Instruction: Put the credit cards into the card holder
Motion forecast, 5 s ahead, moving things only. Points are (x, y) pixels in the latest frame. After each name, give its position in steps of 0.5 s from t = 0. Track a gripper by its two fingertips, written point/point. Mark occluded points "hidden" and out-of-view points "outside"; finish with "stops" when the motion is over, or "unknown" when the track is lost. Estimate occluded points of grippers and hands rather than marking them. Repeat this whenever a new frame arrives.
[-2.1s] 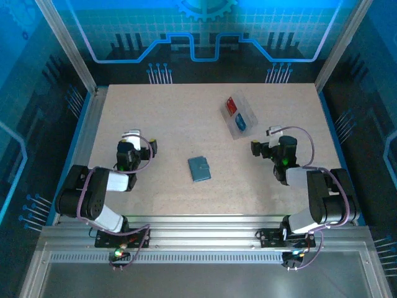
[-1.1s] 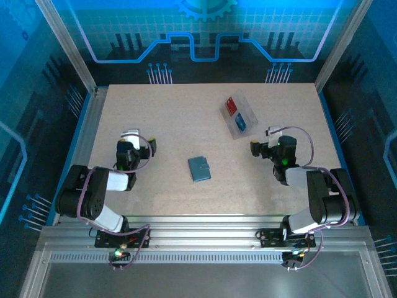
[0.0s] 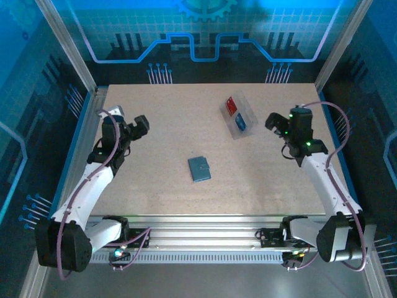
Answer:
teal card holder wallet: (199, 169) (199, 169) (199, 169) (199, 169) (199, 169) (199, 169) (198, 169) (198, 169) (200, 171) (204, 171) (208, 172)
robot's left gripper: (121, 128)/(141, 119) (173, 149)/(177, 146) (191, 161)/(192, 160) (192, 165)/(193, 164) (191, 166)/(192, 165) (191, 166)/(192, 165) (189, 166)/(190, 165) (189, 166)/(190, 165) (191, 165)/(192, 165) (197, 166)/(198, 166) (201, 168)/(201, 168)
robot's right gripper: (273, 119)/(293, 130) (221, 147)/(234, 146) (200, 162)/(204, 160) (198, 166)/(204, 164) (197, 168)/(205, 165) (196, 169)/(206, 165) (194, 169)/(204, 165) (195, 168)/(198, 167) (199, 169)/(199, 168) (212, 169)/(212, 169) (233, 173)/(239, 174)

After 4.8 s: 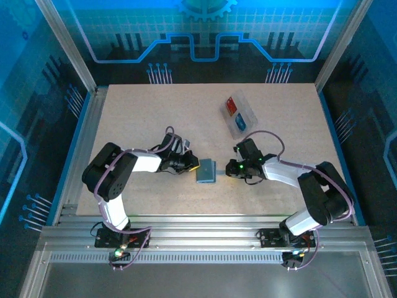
robot's right gripper: (227, 172)/(230, 172) (226, 161)/(232, 161) (207, 170)/(213, 170) (209, 173)/(217, 172) (211, 171)/(215, 171) (212, 171)/(217, 170) (211, 170)/(219, 169) (212, 170)/(218, 169) (213, 170)/(218, 171) (214, 171)/(219, 171) (217, 170)/(218, 170)

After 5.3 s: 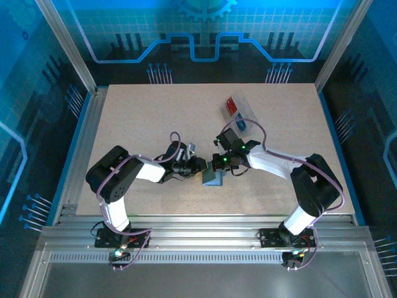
teal card holder wallet: (213, 174) (213, 175) (213, 175) (213, 175) (213, 175) (213, 175) (212, 175) (219, 174) (222, 172) (214, 174) (206, 177)
robot's left gripper: (205, 169)/(207, 168) (206, 169)/(208, 167) (206, 169)/(208, 167) (206, 169)/(208, 167) (206, 169)/(208, 167) (206, 169)/(208, 167) (206, 169)/(208, 167) (205, 170)/(208, 167) (193, 180)/(197, 176) (182, 183)/(188, 178) (174, 184)/(180, 179)
robot's right gripper: (214, 167)/(215, 167) (204, 166)/(206, 166) (210, 167)/(217, 167) (212, 170)/(220, 170) (214, 171)/(222, 171) (213, 171)/(220, 171) (210, 171)/(216, 171) (215, 170)/(216, 170) (214, 167)/(216, 166) (200, 177)/(207, 173) (189, 183)/(199, 178)

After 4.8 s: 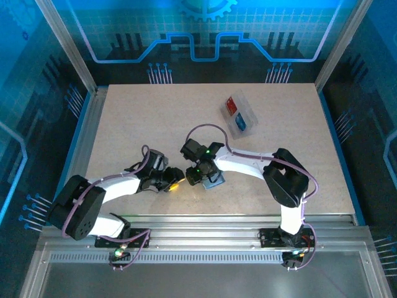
teal card holder wallet: (209, 176) (202, 178) (198, 179) stops
robot's left gripper: (177, 184)/(183, 178) (169, 183)/(176, 176) (171, 175)/(174, 171) (177, 165)/(178, 165) (182, 171)/(182, 171) (181, 175)/(181, 175) (181, 175)/(182, 175) (180, 172)/(182, 170) (183, 170)/(185, 168) (185, 175)/(186, 174) (187, 176)/(189, 175)
robot's right gripper: (193, 181)/(201, 176) (184, 184)/(196, 180) (179, 184)/(192, 181) (178, 183)/(190, 180) (178, 182)/(191, 180) (181, 174)/(193, 171) (199, 172)/(199, 172) (196, 178)/(202, 176) (192, 179)/(201, 176) (193, 178)/(202, 175) (196, 174)/(205, 173)

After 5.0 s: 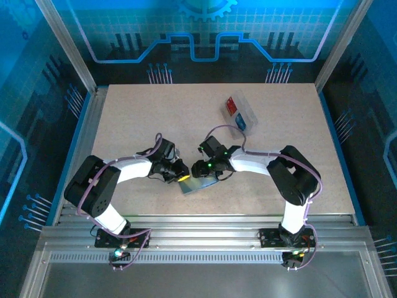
teal card holder wallet: (198, 179) (200, 177) (203, 175) (205, 173) (209, 173) (213, 172) (216, 171) stops
robot's left gripper: (187, 177)/(189, 175) (193, 166)/(195, 165) (199, 170)/(200, 169) (194, 173)/(195, 173) (193, 174)/(195, 174) (195, 174)/(196, 173) (198, 174)/(199, 174) stops
robot's right gripper: (196, 174)/(205, 174) (205, 169)/(214, 170) (207, 169)/(214, 170) (207, 169)/(214, 170) (209, 169)/(221, 168) (218, 143)/(228, 141) (240, 115)/(249, 112) (246, 109)/(253, 106) (247, 113)/(250, 112) (249, 111)/(249, 111) (247, 105)/(247, 105)

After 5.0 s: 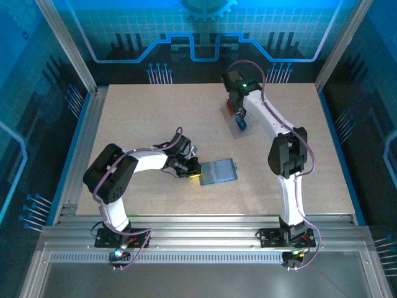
black credit card: hidden hidden (215, 163) (216, 161) (216, 163) (216, 163) (216, 165) (216, 166) (215, 168) (215, 171) (214, 174)
robot's right gripper: (246, 105)/(247, 105) (231, 142)/(231, 142) (218, 161)/(218, 161) (219, 159)/(219, 159) (220, 161)/(220, 161) (219, 161)/(219, 161) (219, 163)/(220, 163) (219, 164)/(219, 164) (218, 166)/(219, 167) (220, 171)/(220, 171) (219, 173)/(220, 173)

